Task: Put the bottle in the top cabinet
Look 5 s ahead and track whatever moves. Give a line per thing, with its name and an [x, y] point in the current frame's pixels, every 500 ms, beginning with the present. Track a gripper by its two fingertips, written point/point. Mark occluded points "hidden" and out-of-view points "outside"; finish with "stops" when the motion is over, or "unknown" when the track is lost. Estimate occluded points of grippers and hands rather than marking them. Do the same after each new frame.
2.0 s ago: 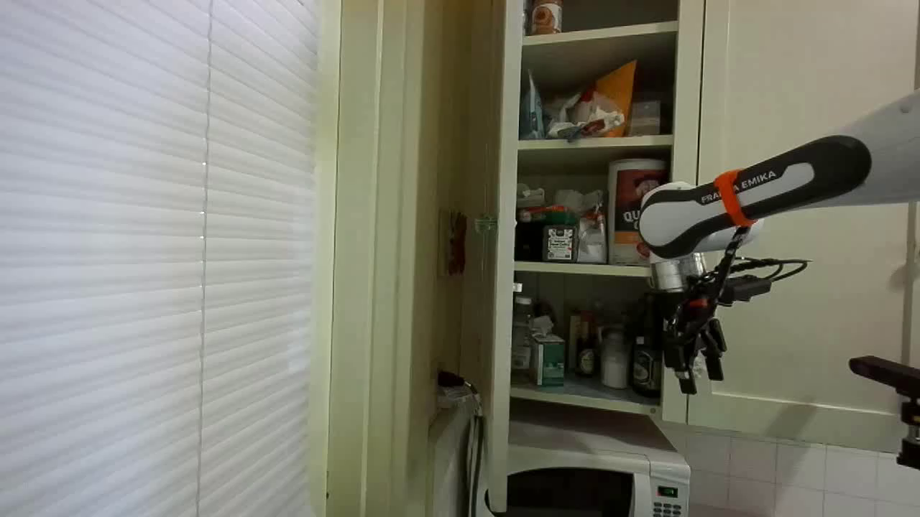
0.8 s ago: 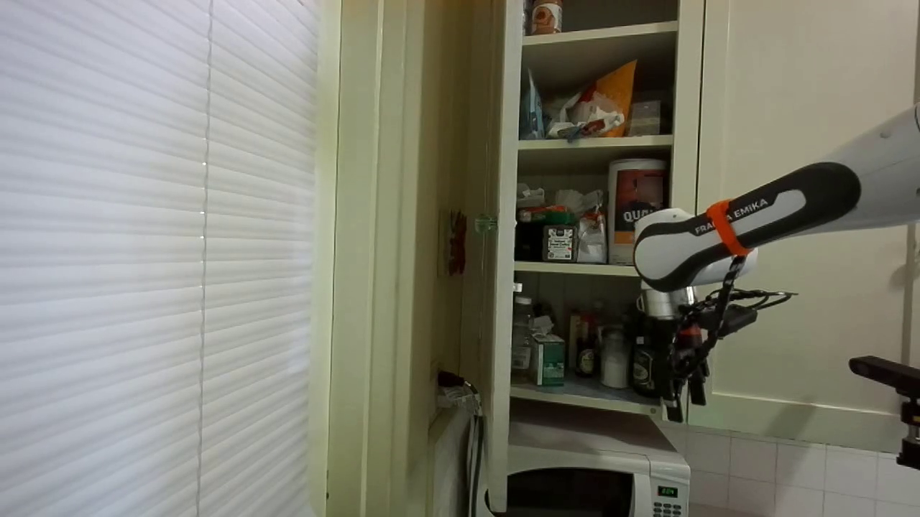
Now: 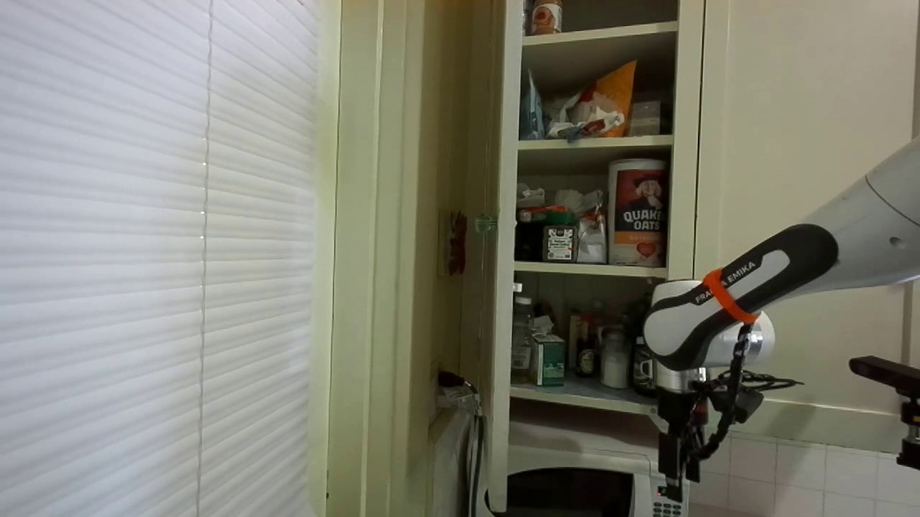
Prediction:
gripper: [692, 479]/[677, 497] [696, 491]/[681, 510] [690, 493]/[675, 513] [689, 513]/outside outside outside outside outside outside outside outside

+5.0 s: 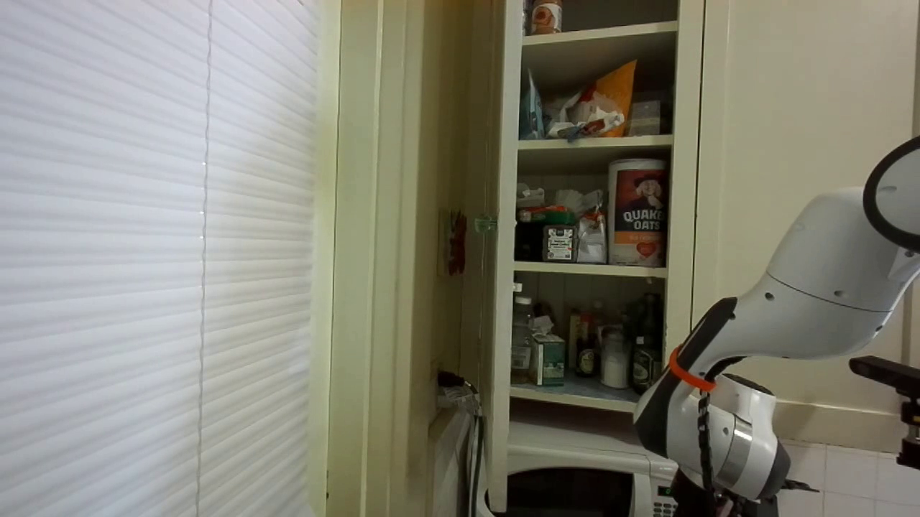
dark syrup bottle: hidden hidden hidden [632, 465] [627, 456] [605, 407] [624, 360] [606, 358] stops
gripper: outside outside [671, 489]/[663, 498] [651, 417]/[636, 420] [648, 409]/[632, 411] [627, 369]/[609, 372] [644, 331]/[624, 333] [626, 328]/[608, 329] [620, 328]/[602, 329] stops

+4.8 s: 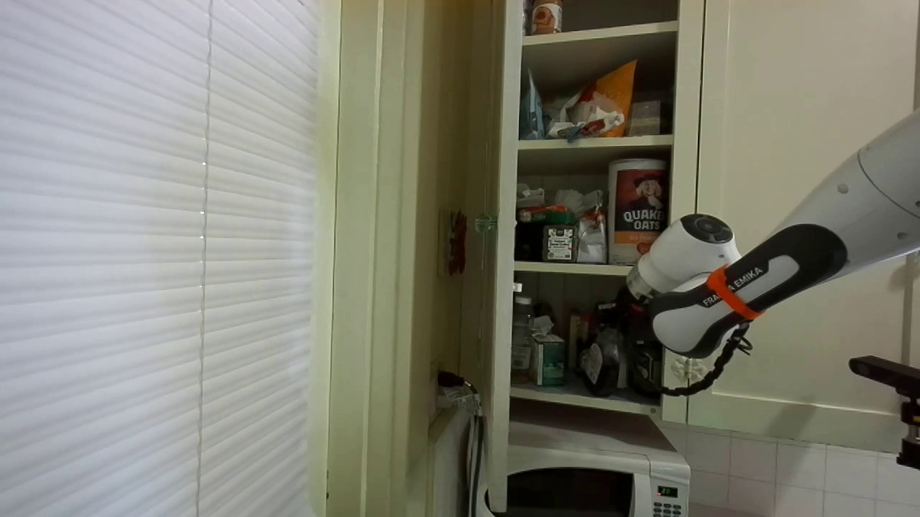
gripper: [618, 327]/[601, 328] [623, 313]/[593, 314] [618, 311]/[583, 314] [644, 325]/[609, 332] [657, 364]/[644, 366] [648, 370]/[647, 370] [627, 371]/[627, 371] [621, 373]/[621, 373] [616, 369]/[616, 369] [612, 365]/[611, 365] [608, 358]/[607, 359]

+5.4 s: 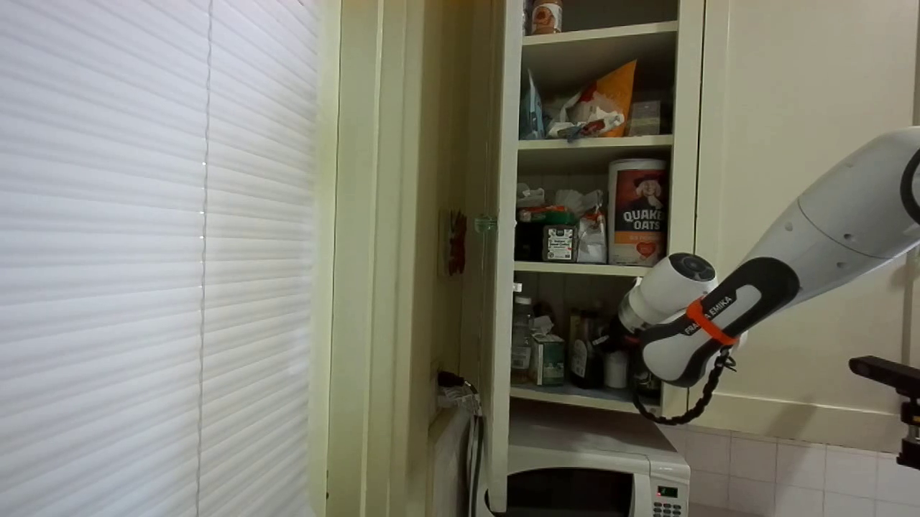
gripper: [599, 355]/[599, 355] [595, 349]/[595, 350] [591, 349]/[591, 349] [585, 354]/[585, 354] [585, 353]/[585, 354] [586, 345]/[586, 345] [585, 354]/[585, 353] [583, 356]/[582, 356] [597, 346]/[596, 345] [589, 355]/[589, 355] [580, 356]/[580, 355]

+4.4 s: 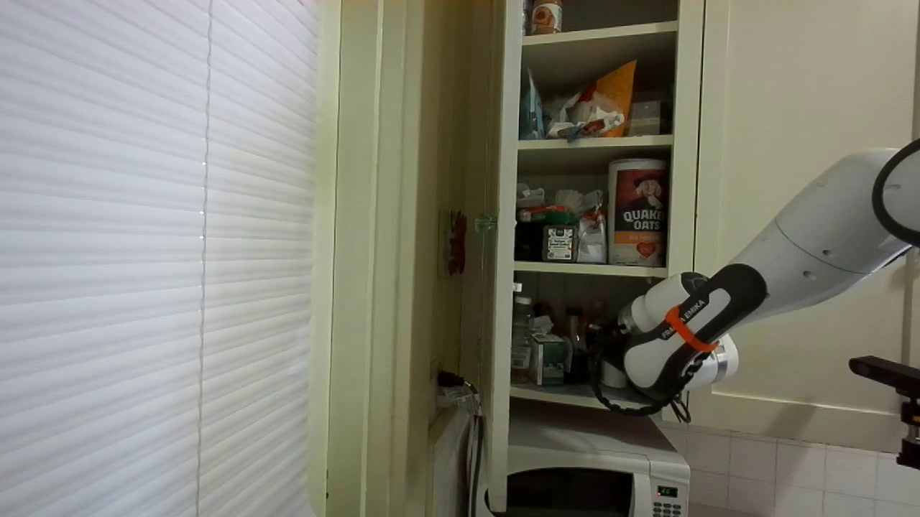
dark syrup bottle: [578, 349] [577, 348] [576, 348] [571, 345] [566, 342] stops
gripper: [591, 354]/[591, 354] [580, 356]/[579, 356] [583, 354]/[583, 354] [575, 352]/[575, 352] [570, 350]/[570, 350] [569, 349]/[568, 348] [568, 348]/[568, 348] [588, 353]/[587, 353] [607, 361]/[607, 361] [622, 373]/[622, 373] [618, 362]/[618, 362]

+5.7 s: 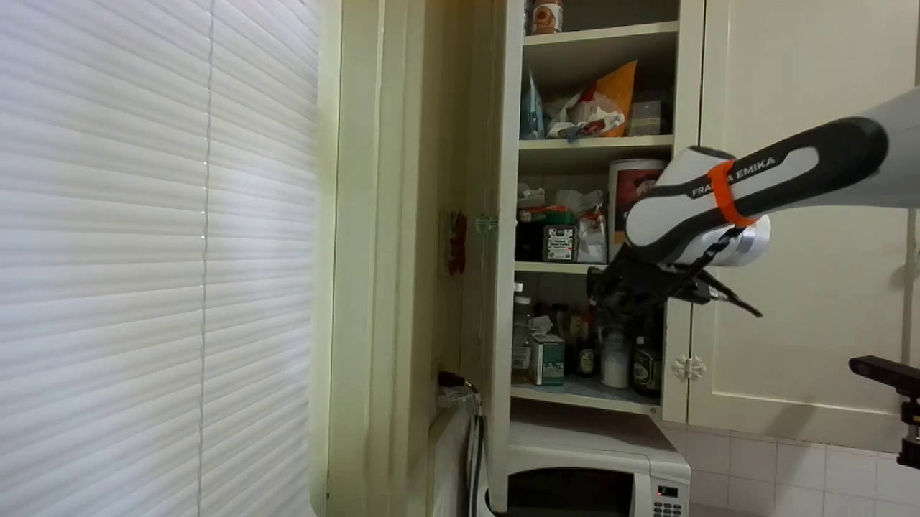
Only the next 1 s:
gripper: [612, 319]/[593, 314] [652, 274]/[606, 269] [675, 293]/[628, 286]

